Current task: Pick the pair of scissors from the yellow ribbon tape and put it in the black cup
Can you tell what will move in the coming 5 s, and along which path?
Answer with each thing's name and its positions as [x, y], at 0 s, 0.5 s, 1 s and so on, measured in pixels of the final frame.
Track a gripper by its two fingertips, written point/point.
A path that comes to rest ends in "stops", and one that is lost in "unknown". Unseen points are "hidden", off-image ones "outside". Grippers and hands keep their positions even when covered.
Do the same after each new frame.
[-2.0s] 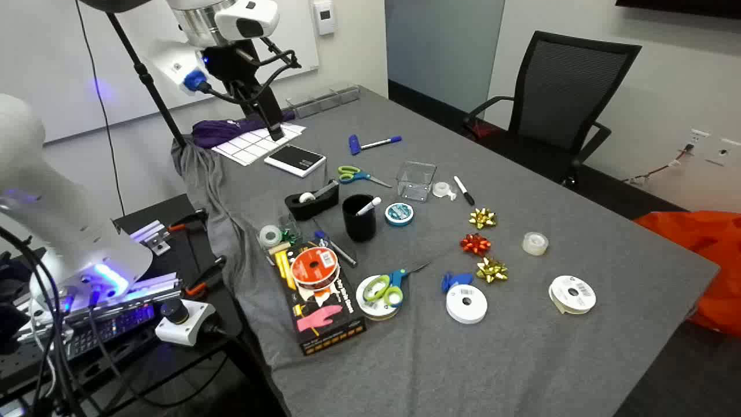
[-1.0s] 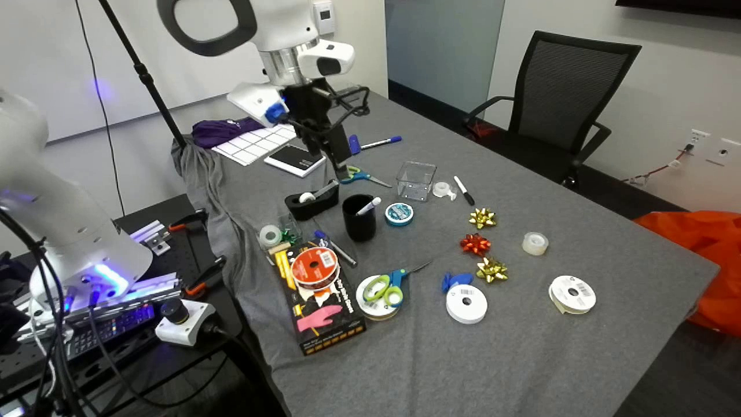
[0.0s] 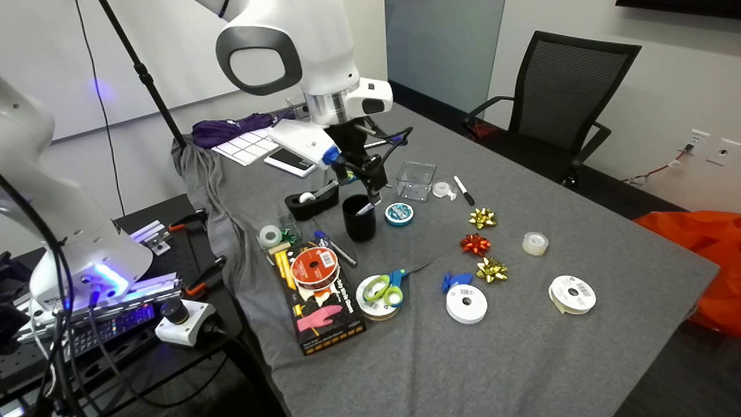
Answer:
green and blue scissors: [391, 286] [391, 286] [391, 286] [392, 287] [398, 290] [398, 290] [397, 291] [394, 289] [380, 277] [366, 264] [338, 248]
gripper: [375, 200]/[346, 185] [391, 229]/[363, 208] [405, 264]/[378, 241] [404, 291]/[378, 266] [412, 292]/[385, 269] [414, 294]/[386, 271] [414, 293]/[397, 280] [413, 293]/[404, 286] [417, 282]/[407, 275] [403, 268]/[393, 260] [358, 252]/[348, 243]

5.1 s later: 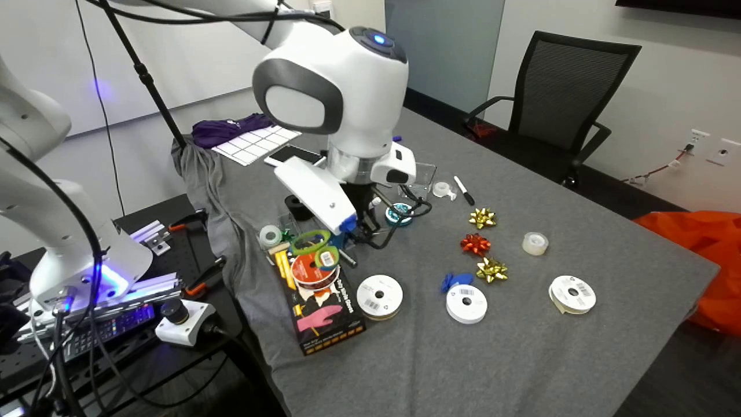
green and blue scissors: [329, 244] [274, 201] [269, 191] [279, 183] [289, 175] [301, 169] [315, 170] [324, 175] [330, 182] [339, 183] [339, 183]
gripper: [349, 248]/[339, 239] [289, 209]/[282, 198] [285, 202]/[278, 191] [288, 181]/[284, 172] [296, 178]/[296, 170] [310, 185]/[311, 177] [322, 183]/[323, 175] [330, 191]/[331, 184] [335, 199]/[337, 191] [343, 199]/[345, 191] [343, 201]/[345, 193]

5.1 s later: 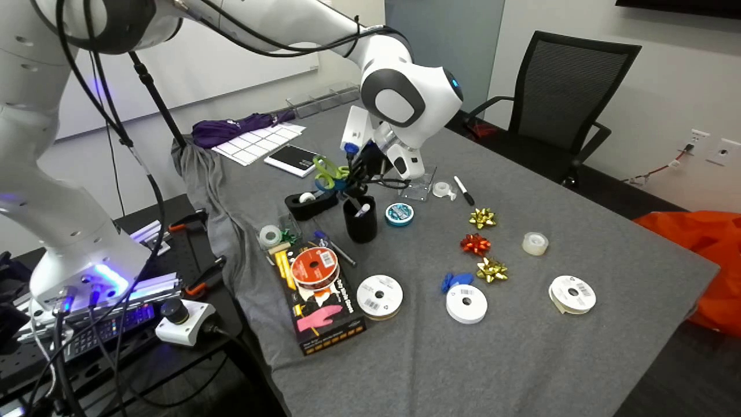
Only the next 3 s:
gripper: [341, 200]/[343, 192] [338, 196]/[339, 188] [341, 203]/[342, 195] [343, 204]/[344, 195] [345, 210]/[347, 190] [347, 205]/[347, 181] [361, 182]/[356, 159]

